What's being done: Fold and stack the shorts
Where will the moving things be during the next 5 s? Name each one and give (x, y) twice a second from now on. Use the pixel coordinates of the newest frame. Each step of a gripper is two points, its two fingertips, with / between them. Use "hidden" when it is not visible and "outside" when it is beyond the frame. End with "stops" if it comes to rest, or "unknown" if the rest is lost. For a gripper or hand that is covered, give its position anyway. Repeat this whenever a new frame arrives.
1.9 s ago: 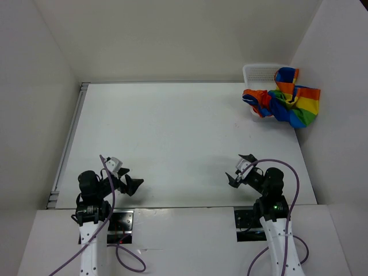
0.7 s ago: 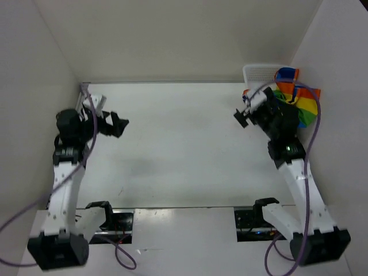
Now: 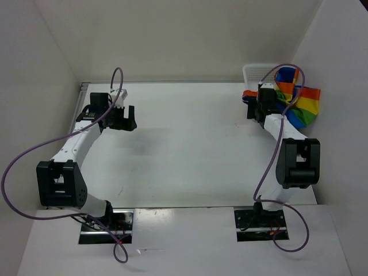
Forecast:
rainbow striped shorts: (286, 101) (287, 99) (287, 99) (281, 81) (277, 60) (254, 59) (199, 94) (169, 117) (168, 119) (168, 119) (165, 126)
robot's left gripper: (119, 123)/(136, 126) (120, 124)/(136, 127) (121, 124)/(137, 127) (121, 120)/(137, 123) (118, 110)/(135, 114) (114, 103)/(132, 108) (106, 102)/(126, 105) (112, 112)/(131, 115) (131, 146)/(147, 153) (137, 147)/(137, 147) (121, 108)/(121, 108)
robot's right gripper: (253, 114)/(267, 114) (258, 110)/(262, 111) (262, 107)/(262, 107) (269, 66)/(269, 66) (299, 5)/(299, 5) outside (199, 22)/(199, 22) (176, 80)/(192, 80) (196, 101)/(211, 99) (199, 111)/(199, 111) (196, 134)/(199, 132)

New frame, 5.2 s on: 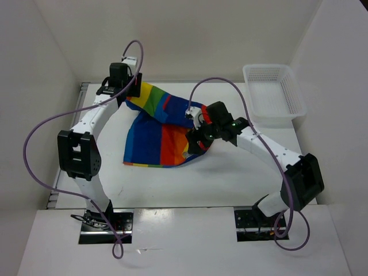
rainbow striped shorts: (163, 130) (163, 131) (163, 130) (163, 129) (164, 128) (164, 128) (160, 114) (154, 86) (166, 119) (160, 115) (151, 107)
robot's left gripper: (124, 87)/(138, 90) (123, 126)/(139, 131) (119, 155)/(136, 159) (128, 159)/(132, 160) (131, 159)/(131, 159) (131, 159)/(131, 159) (129, 156)/(129, 156) (100, 64)/(100, 64) (120, 148)/(120, 148) (116, 142)/(116, 142) (83, 92)/(83, 92)
robot's right gripper: (189, 151)/(197, 140) (198, 141)/(209, 133) (195, 136)/(206, 132) (196, 130)/(206, 127) (195, 129)/(205, 127) (192, 134)/(204, 133) (199, 130)/(199, 130) (205, 64)/(205, 64) (211, 141)/(211, 141) (210, 135)/(210, 135) (202, 97)/(202, 97)

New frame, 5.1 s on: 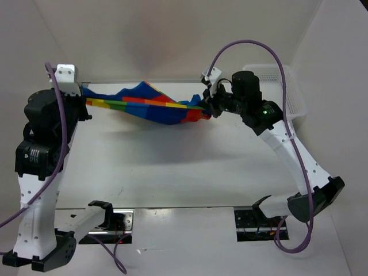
rainbow striped shorts: (149, 105) (146, 139) (154, 145) (154, 143) (149, 140) (148, 139) (148, 139) (146, 138) (142, 136) (143, 134) (145, 132)
robot's left gripper: (82, 96)/(82, 96) (103, 117)/(103, 117) (113, 129)/(113, 129) (122, 121)/(122, 121) (103, 115)/(103, 115) (104, 116)/(104, 116) (103, 114)/(103, 114) (103, 113)/(103, 113) (76, 105)/(76, 105) (95, 107)/(96, 107) (116, 95)/(117, 96)
robot's right gripper: (201, 103)/(201, 103) (209, 140)/(209, 140) (208, 149)/(208, 149) (210, 141)/(210, 141) (207, 116)/(218, 117) (190, 134)/(199, 125) (188, 133)/(195, 126) (191, 137)/(191, 137) (176, 144)/(176, 144) (184, 143)/(184, 143) (195, 140)/(195, 140)

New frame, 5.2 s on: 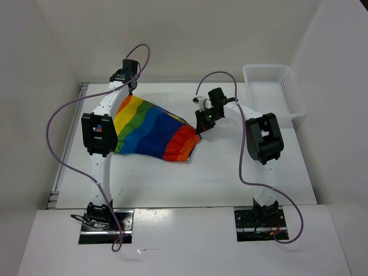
rainbow striped shorts: (146, 132) (145, 131) (143, 130) (143, 129) (152, 129) (157, 131) (157, 132) (156, 133) (155, 134) (156, 134) (161, 130)
robot's left gripper: (118, 93)/(119, 93) (86, 123)/(97, 123) (92, 138)/(102, 138) (101, 142)/(101, 142) (99, 136)/(105, 136) (115, 141)/(121, 142) (117, 145)/(117, 145) (117, 150)/(117, 150) (117, 150)/(117, 150) (116, 151)/(116, 151) (117, 146)/(117, 146)
robot's right gripper: (196, 133)/(197, 133) (199, 126)/(211, 122) (195, 149)/(206, 150) (191, 146)/(192, 146) (207, 139)/(207, 139) (211, 138)/(211, 138) (210, 133)/(215, 130) (206, 149)/(216, 147) (202, 145)/(211, 147) (206, 143)/(208, 144) (212, 136)/(212, 136)

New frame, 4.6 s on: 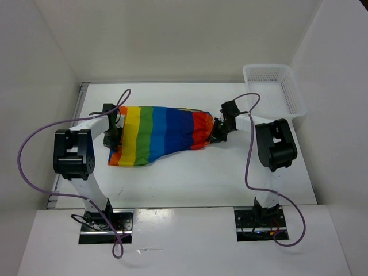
rainbow striped shorts: (156, 133) (163, 129) (170, 131) (173, 132) (183, 133) (185, 128) (185, 133) (185, 137) (186, 138) (190, 134) (193, 133)
robot's left gripper: (116, 151)/(116, 151) (116, 146)/(122, 146) (134, 105)/(143, 107) (181, 126)/(187, 130) (193, 124)/(200, 129) (173, 113)/(183, 119) (199, 127)/(206, 133) (194, 136)/(201, 142) (175, 127)/(184, 132) (147, 137)/(157, 140) (163, 139)/(163, 139)
robot's right gripper: (208, 142)/(208, 142) (216, 135)/(216, 135) (224, 135)/(225, 135) (227, 135)/(227, 135) (233, 125)/(233, 125) (235, 112)/(235, 112) (235, 124)/(235, 124) (236, 123)/(236, 123) (237, 123)/(237, 123) (239, 117)/(239, 116) (234, 109)/(234, 109)

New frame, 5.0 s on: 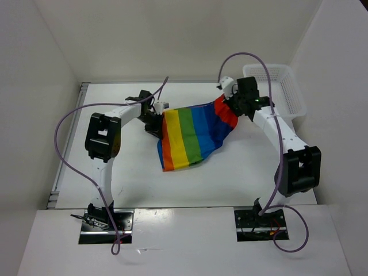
rainbow striped shorts: (193, 133) (186, 138) (182, 138) (180, 137) stops
robot's left gripper: (163, 139)/(163, 139) (166, 138)/(166, 138) (168, 138)/(168, 138) (167, 138)/(167, 138) (144, 128)/(152, 130) (138, 115)/(148, 117) (146, 122)/(154, 124) (147, 129)/(155, 130) (152, 132)/(152, 132) stops
robot's right gripper: (233, 109)/(234, 109) (182, 133)/(182, 132) (171, 130)/(171, 130) (163, 133)/(163, 133) (161, 148)/(163, 135) (181, 144)/(182, 138) (180, 138)/(182, 132) (161, 117)/(168, 112) (154, 121)/(163, 115) (161, 124)/(170, 119) (167, 125)/(167, 125)

